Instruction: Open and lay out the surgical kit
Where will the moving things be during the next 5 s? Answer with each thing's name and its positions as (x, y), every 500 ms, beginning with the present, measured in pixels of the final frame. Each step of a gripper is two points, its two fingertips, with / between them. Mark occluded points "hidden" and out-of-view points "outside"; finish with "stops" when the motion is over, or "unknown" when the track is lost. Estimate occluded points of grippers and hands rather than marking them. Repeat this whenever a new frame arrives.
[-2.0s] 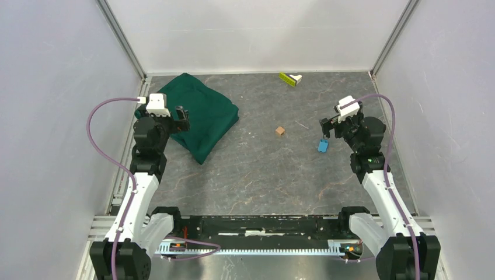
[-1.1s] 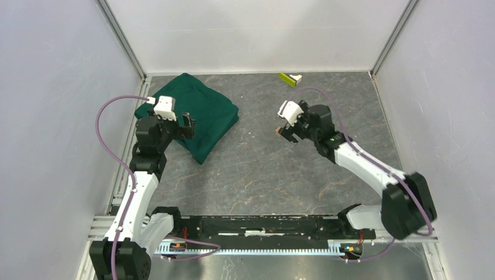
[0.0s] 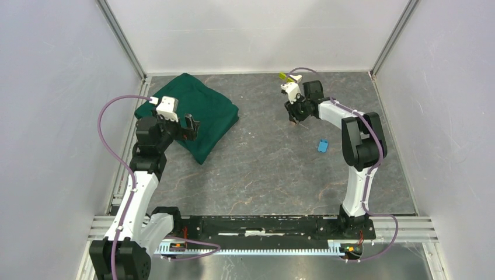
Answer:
green surgical drape: (191, 114) (191, 114) (191, 114) (191, 114) (191, 114) (191, 114) (191, 114) (191, 114) (191, 114) (191, 114) (205, 117)
small orange cube: (294, 121) (303, 88) stops
small blue block: (323, 145) (323, 145) (323, 145) (323, 139) (321, 116) (316, 87) stops
robot's left gripper: (177, 117)/(198, 122) (177, 118)/(198, 122) (179, 118)/(199, 122) (180, 118)/(200, 123) (179, 117)/(200, 123) (181, 120)/(201, 125) (162, 128)/(184, 129) (176, 127)/(195, 129) (204, 130)/(215, 136) (213, 136)/(217, 138) (234, 136)/(237, 137)
robot's right gripper: (290, 119)/(294, 115) (300, 93)/(315, 84) (315, 131)/(333, 121) (318, 147)/(329, 143) (319, 107)/(324, 105) (309, 85)/(326, 82) (316, 96)/(334, 87) (312, 135)/(327, 122) (311, 143)/(326, 130) (311, 146)/(326, 133) (314, 146)/(330, 133)

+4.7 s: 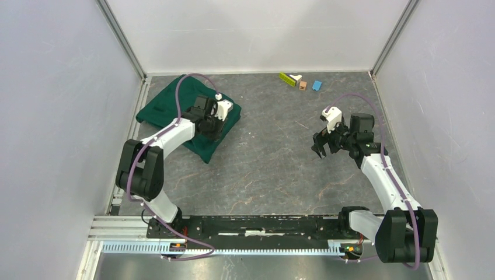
green surgical drape: (193, 115) (215, 118) (238, 121) (261, 124) (261, 124) (260, 121) (257, 117) stops
robot's left gripper: (219, 136)/(221, 138) (256, 134)/(258, 135) (278, 137)/(280, 138) (295, 141)/(304, 141) (241, 100)/(257, 101) (216, 117)/(232, 114) (213, 126)/(227, 123) (193, 116)/(207, 112) (179, 113)/(194, 109) stops
robot's right gripper: (312, 147)/(327, 134) (317, 145)/(333, 133) (319, 143)/(336, 131) (319, 143)/(336, 130) (295, 152)/(306, 133) (287, 159)/(294, 140) (286, 141)/(294, 121) (238, 133)/(241, 113) (223, 140)/(224, 125) (223, 136)/(224, 128) (227, 124)/(227, 124)

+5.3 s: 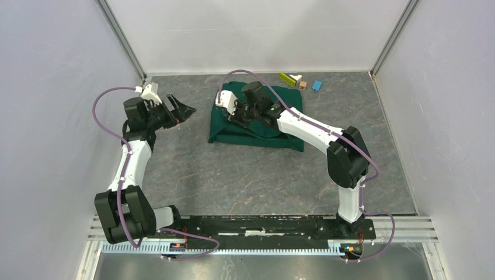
green surgical drape: (257, 116) (269, 118) (283, 120) (298, 123) (300, 123) (300, 123) (300, 123) (300, 123) (287, 120) (266, 120) (262, 121)
robot's left gripper: (180, 115)/(194, 109) (181, 116)/(195, 110) (191, 108)/(205, 106) (244, 114)/(257, 121) (284, 137)/(290, 153) (285, 137)/(288, 143) (287, 140)/(288, 143) (287, 139)/(287, 139) (192, 95)/(192, 95) (129, 138)/(150, 132) (191, 91)/(207, 92)
robot's right gripper: (231, 120)/(231, 119) (233, 122)/(233, 122) (340, 95)/(340, 95) (386, 142)/(408, 141) (372, 144)/(394, 141) (367, 147)/(388, 143) (367, 147)/(388, 143) (366, 148)/(386, 143) (351, 134)/(370, 126) (337, 133)/(355, 123) (316, 114)/(331, 105)

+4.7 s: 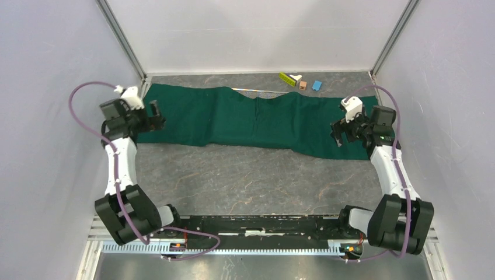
robot's left gripper: (145, 120)/(165, 118) (207, 88)/(220, 88) (221, 90)/(231, 89) (219, 89)/(229, 88) (222, 92)/(228, 92) (223, 92)/(227, 92) (226, 87)/(226, 87) (224, 89)/(224, 89) (227, 112)/(227, 112) (229, 120)/(229, 120) (227, 120)/(227, 120)
robot's right gripper: (331, 133)/(347, 122) (308, 102)/(322, 95) (303, 103)/(316, 97) (303, 106)/(316, 100) (303, 107)/(316, 101) (303, 108)/(316, 102) (303, 109)/(316, 103) (302, 107)/(315, 100) (281, 111)/(291, 96) (266, 107)/(269, 89) (266, 112)/(267, 99)

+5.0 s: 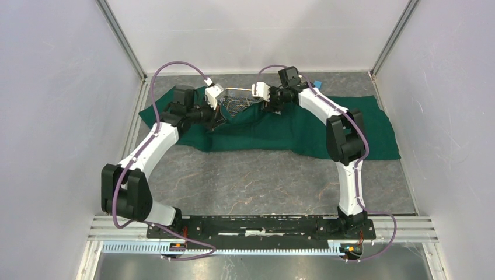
green surgical drape: (270, 125) (270, 126) (263, 135) (261, 138) (259, 140) (259, 141) (260, 141) (261, 141) (261, 139) (254, 141) (246, 145)
robot's left gripper: (227, 120)/(227, 120) (216, 120)/(216, 120) (198, 171)/(199, 172) (184, 147)/(200, 165) (193, 112)/(211, 116) (200, 107)/(216, 108) (207, 111)/(213, 111) (203, 110)/(203, 110) (163, 115)/(163, 115) (121, 160)/(121, 160) (87, 175)/(113, 173)
robot's right gripper: (266, 111)/(267, 99) (274, 110)/(274, 110) (282, 172)/(282, 167) (289, 173)/(290, 162) (296, 154)/(300, 145) (298, 152)/(303, 143) (300, 153)/(305, 144) (301, 153)/(305, 144) (304, 151)/(310, 142) (317, 149)/(323, 140) (336, 162)/(344, 145)

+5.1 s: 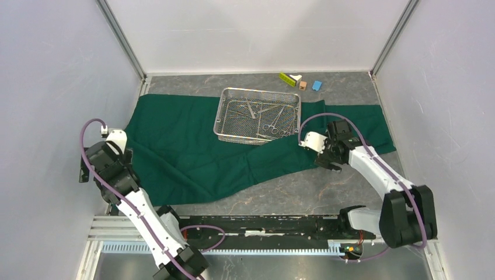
green surgical drape: (244, 147) (244, 147) (244, 148) (248, 149) (252, 153) (254, 154) (254, 154) (253, 154) (253, 153) stops
robot's left gripper: (85, 173)/(113, 171) (102, 157)/(130, 156) (130, 141)/(155, 143) (139, 134)/(163, 138) (152, 128)/(174, 135) (159, 119)/(180, 126) (170, 118)/(189, 120) (179, 115)/(196, 112) (172, 118)/(186, 110) stops
robot's right gripper: (335, 165)/(341, 146) (335, 156)/(336, 149) (339, 161)/(339, 161) (345, 182)/(345, 182) (356, 196)/(356, 196) (347, 160)/(354, 139) (332, 131)/(345, 120) (332, 120)/(345, 112) (334, 110)/(343, 104) (336, 105)/(336, 105) (333, 97)/(333, 97)

